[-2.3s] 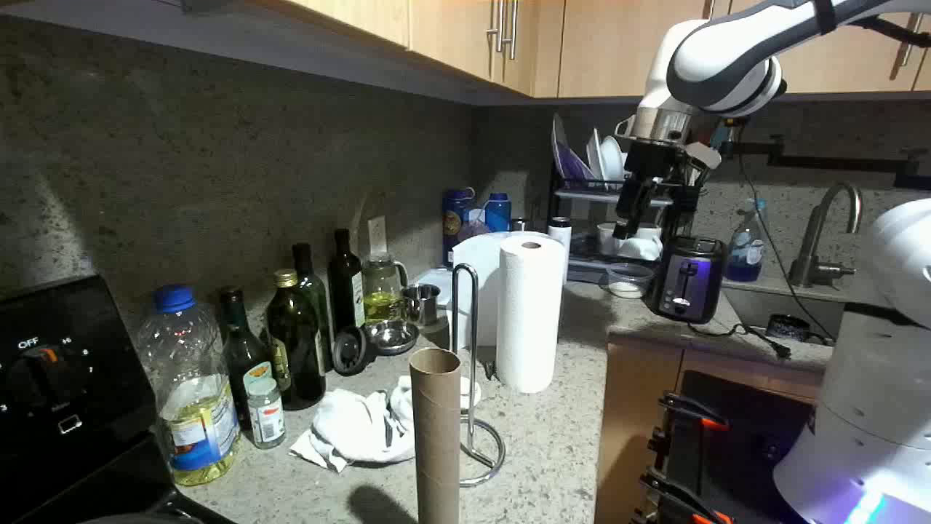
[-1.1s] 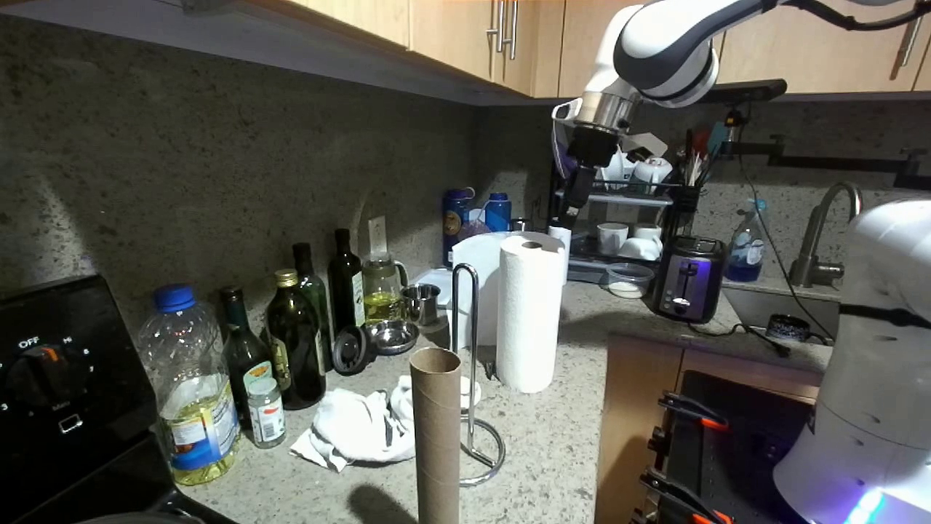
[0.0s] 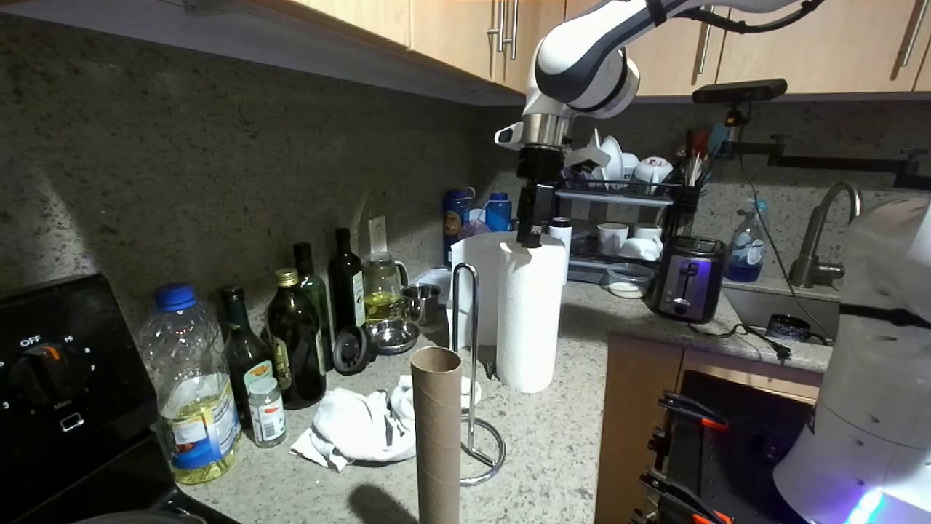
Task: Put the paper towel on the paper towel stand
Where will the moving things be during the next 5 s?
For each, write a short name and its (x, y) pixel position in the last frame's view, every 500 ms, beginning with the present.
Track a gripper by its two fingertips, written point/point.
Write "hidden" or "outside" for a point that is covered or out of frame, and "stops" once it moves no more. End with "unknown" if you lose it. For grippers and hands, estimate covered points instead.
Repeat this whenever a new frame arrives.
gripper: (522, 242)/(532, 247) (525, 242)/(535, 246) (525, 240)/(535, 244) (528, 241)/(538, 244) (534, 247)/(546, 249) (537, 258)/(549, 261) (537, 266)/(546, 268) (537, 264)/(542, 266) (529, 251)/(533, 253) (526, 248)/(528, 249) (525, 234)/(531, 237)

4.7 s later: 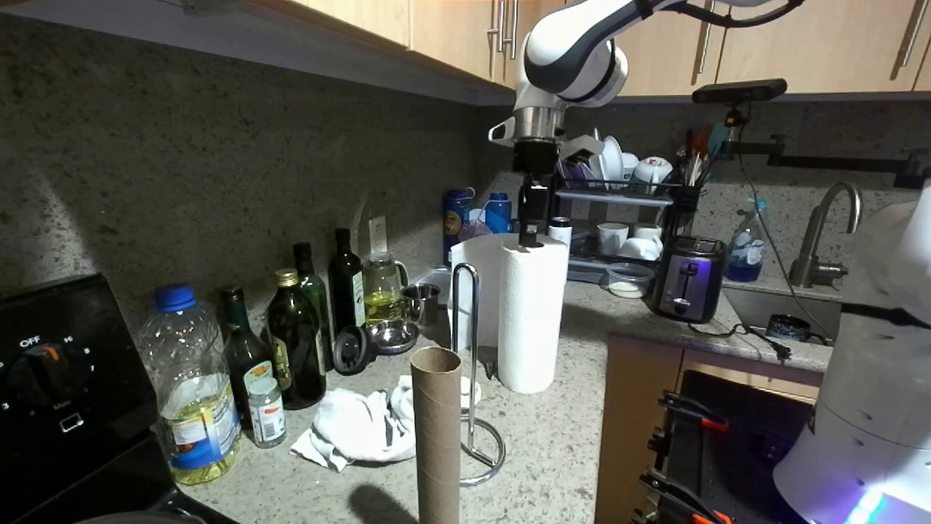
gripper: (525, 244)/(529, 246) (528, 227)/(534, 230) (538, 238)/(543, 240) (540, 249)/(546, 252) (539, 253)/(544, 255) (533, 248)/(539, 251) (533, 247)/(540, 251) (535, 254)/(541, 258) (538, 263)/(543, 268) (539, 267)/(541, 270) (535, 247)/(537, 249)

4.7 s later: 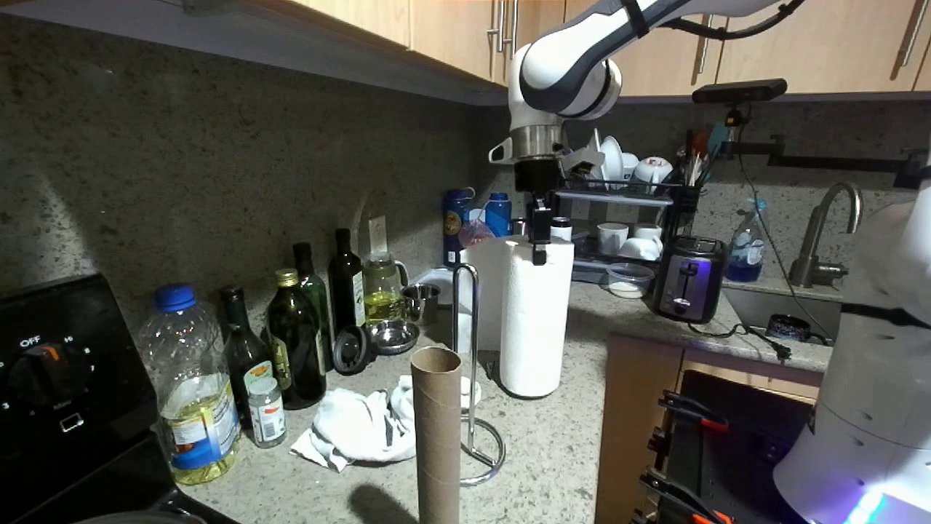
white paper towel roll: (532, 316) (524, 284) (515, 252) (516, 220) (528, 186) (543, 157) (561, 144) (564, 148) (549, 161) (532, 167) (522, 159)
gripper: (538, 262)/(540, 264) (532, 228)/(535, 230) (521, 189)/(524, 191) (526, 145)/(531, 146) (546, 104)/(554, 103) (565, 62)/(577, 60) (595, 36)/(612, 31) (595, 37)/(616, 32) (573, 64)/(595, 59) (549, 66)/(569, 61) (540, 60)/(560, 55)

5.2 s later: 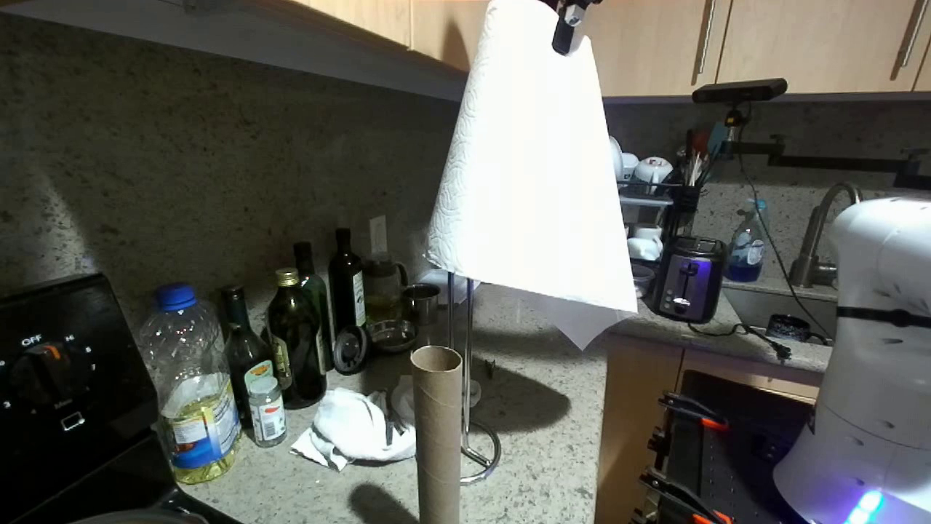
white paper towel roll: (519, 154) (515, 161) (509, 173) (504, 184) (511, 201) (515, 222) (514, 244) (515, 263) (518, 279) (521, 310) (519, 334)
chrome paper towel stand: (461, 387) (461, 387) (461, 387) (461, 387) (471, 385) (477, 383) (480, 382) (484, 381) (487, 380) stops
gripper: (539, 55)/(559, 50) (530, 63)/(549, 58) (516, 81)/(533, 76) (512, 90)/(528, 85) (511, 106)/(526, 101) (507, 131)/(522, 126) (499, 158)/(513, 154) (496, 176)/(509, 172) (503, 195)/(516, 190) (511, 230)/(526, 227) (513, 258)/(529, 256)

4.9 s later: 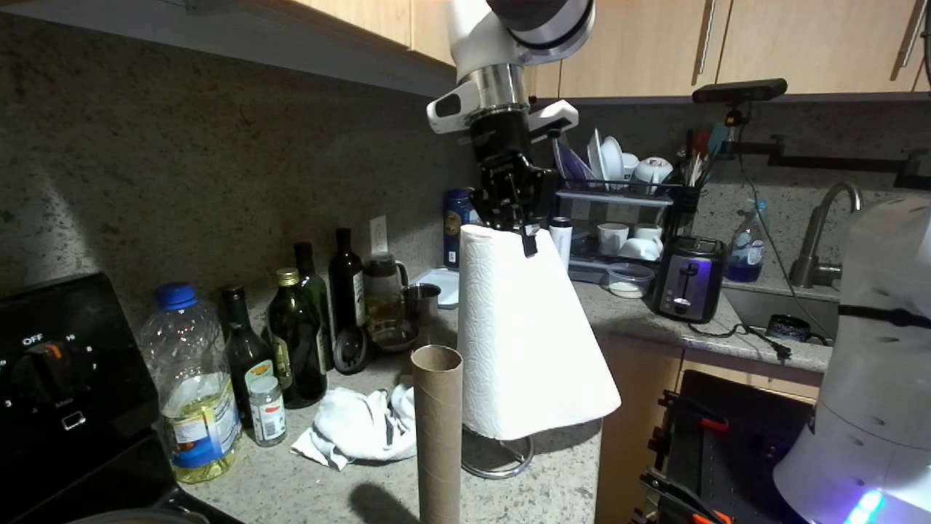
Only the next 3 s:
white paper towel roll: (519, 333) (518, 340) (517, 342) (512, 348) (505, 355) (499, 361) (499, 361)
gripper: (513, 255)/(529, 253) (513, 264)/(529, 262) (513, 265)/(529, 263) (506, 270)/(539, 267) (503, 281)/(543, 280) (498, 253)/(544, 254) (496, 226)/(546, 227)

